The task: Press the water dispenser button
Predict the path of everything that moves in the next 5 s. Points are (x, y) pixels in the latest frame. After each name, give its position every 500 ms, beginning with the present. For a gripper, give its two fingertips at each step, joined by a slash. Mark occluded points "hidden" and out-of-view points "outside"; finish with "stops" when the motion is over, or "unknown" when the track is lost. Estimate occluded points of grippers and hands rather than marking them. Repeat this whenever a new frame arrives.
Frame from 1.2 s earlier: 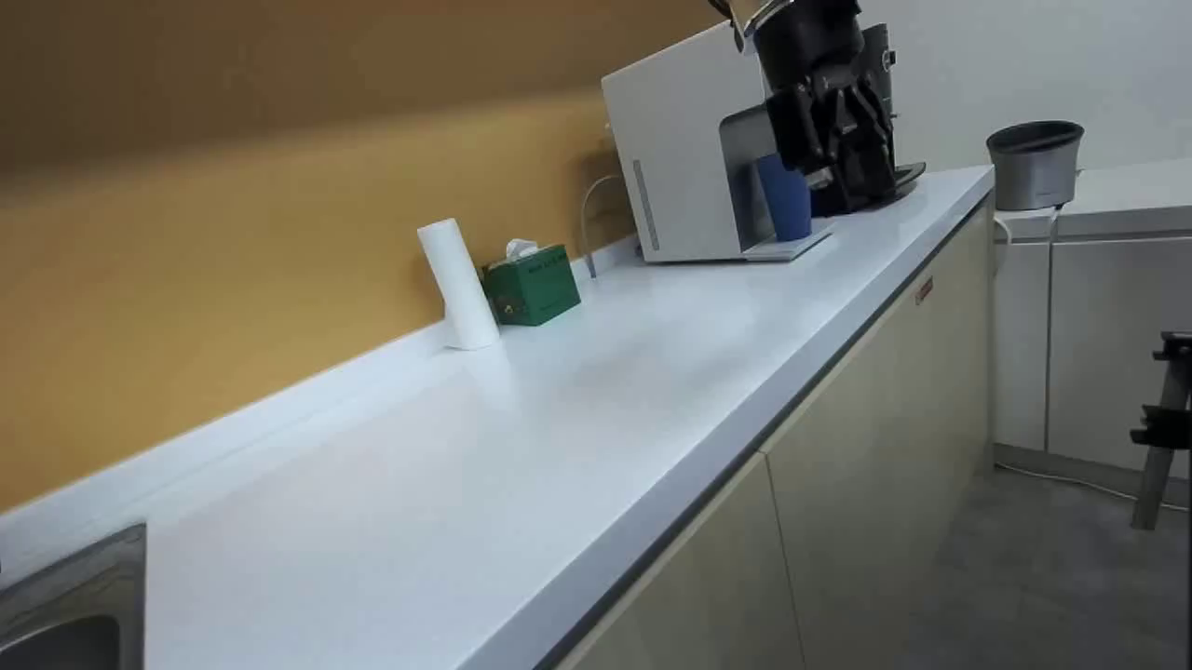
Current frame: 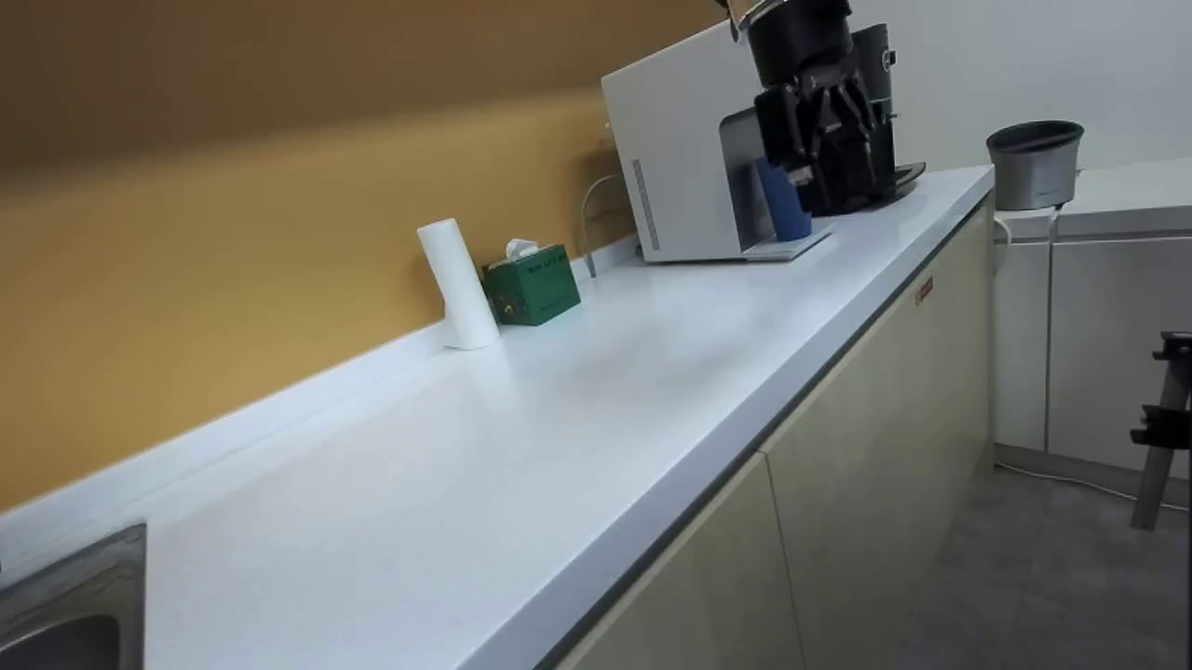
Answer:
gripper: (856, 188)/(816, 209) (826, 118)/(786, 142) (818, 49)/(782, 73) (808, 49)/(772, 73) (817, 43)/(789, 59) (822, 35)/(814, 39) (822, 36)/(822, 36) (820, 43)/(820, 43) (823, 51)/(822, 51) (813, 63)/(813, 64) (804, 73)/(804, 73)

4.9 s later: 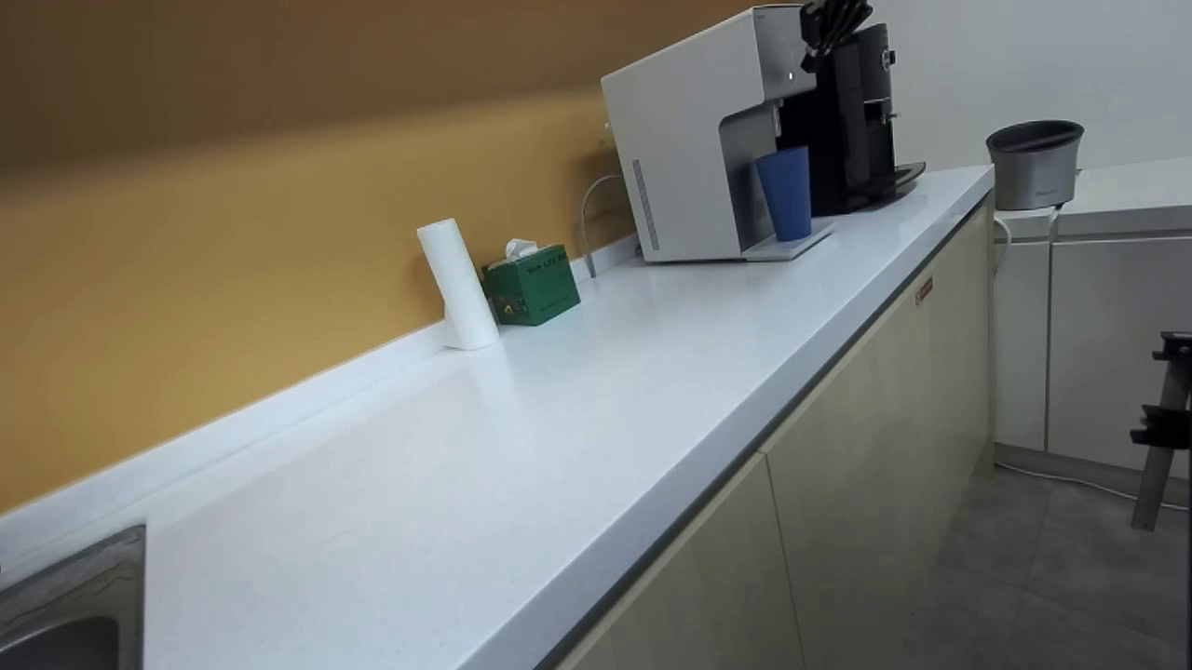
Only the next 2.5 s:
gripper: (806, 70)/(806, 70) (799, 78)/(799, 78) (797, 80)/(797, 80) (795, 84)/(795, 84) (801, 70)/(801, 70) (835, 51)/(819, 56)

